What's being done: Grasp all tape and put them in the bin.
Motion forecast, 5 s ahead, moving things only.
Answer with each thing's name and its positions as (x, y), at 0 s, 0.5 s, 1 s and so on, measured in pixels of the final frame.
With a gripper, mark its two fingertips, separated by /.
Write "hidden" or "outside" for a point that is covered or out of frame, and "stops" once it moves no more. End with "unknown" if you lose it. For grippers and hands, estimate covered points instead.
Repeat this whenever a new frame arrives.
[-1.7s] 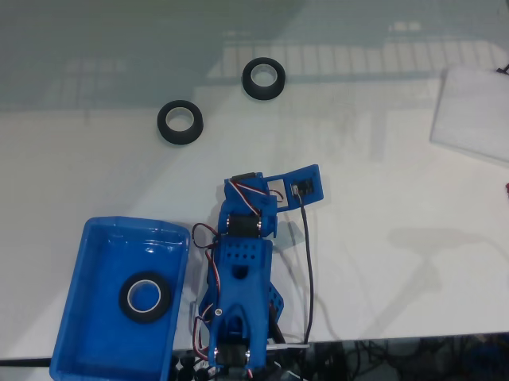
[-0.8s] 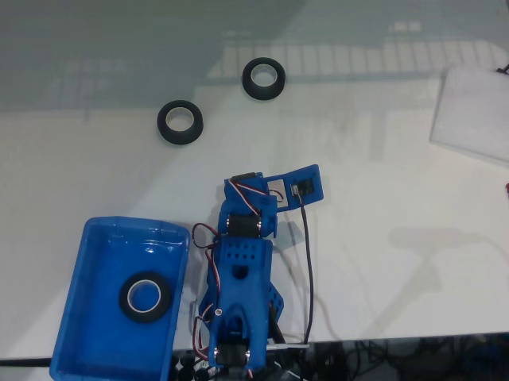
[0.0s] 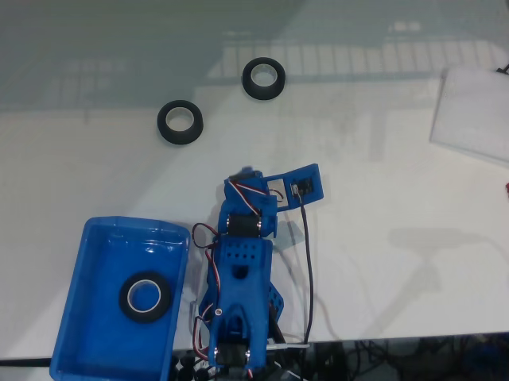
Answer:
black tape roll: (263, 79) (263, 79) (263, 79) hidden hidden hidden hidden hidden (116, 260) (120, 262) (120, 261)
gripper: (253, 181)/(252, 173) (257, 154)/(257, 125) (262, 109)/(265, 82) (267, 99)/(270, 74) (265, 103)/(267, 91) (257, 99)/(258, 95) (141, 152)/(136, 149) (141, 239)/(136, 242) (134, 238)/(104, 250) (127, 206)/(79, 205) (189, 148)/(168, 115)

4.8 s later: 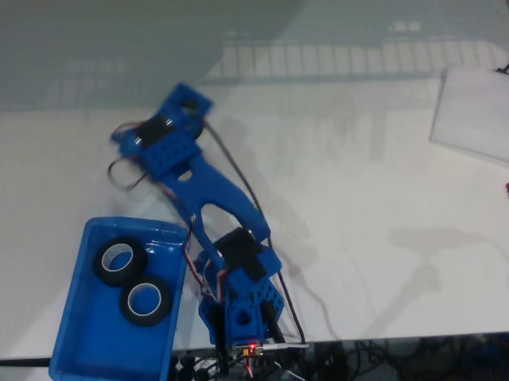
black tape roll: (180, 122) (180, 122) (180, 122) (180, 122) (184, 123) (161, 117) (122, 197) (109, 269) (113, 278) (118, 287) (122, 295)
gripper: (159, 164)/(125, 136) (205, 138)/(189, 105) (203, 142)/(189, 116) (200, 144)/(190, 128) (196, 138)/(194, 135) (187, 126)/(184, 122) (117, 185)/(111, 185) (127, 244)/(122, 248) (124, 261)/(120, 265) (125, 258)/(94, 284) (112, 200)/(78, 210)

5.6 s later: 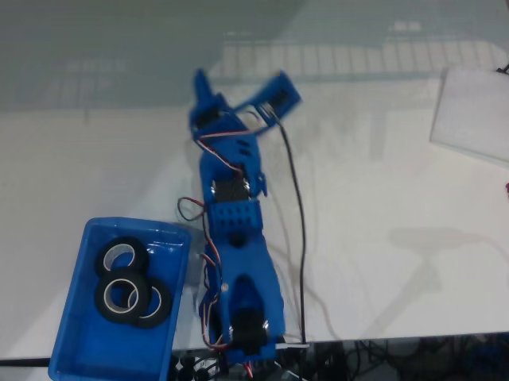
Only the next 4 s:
gripper: (216, 88)/(206, 71) (253, 123)/(253, 123) (256, 147)/(256, 147) (256, 157)/(256, 157) stops

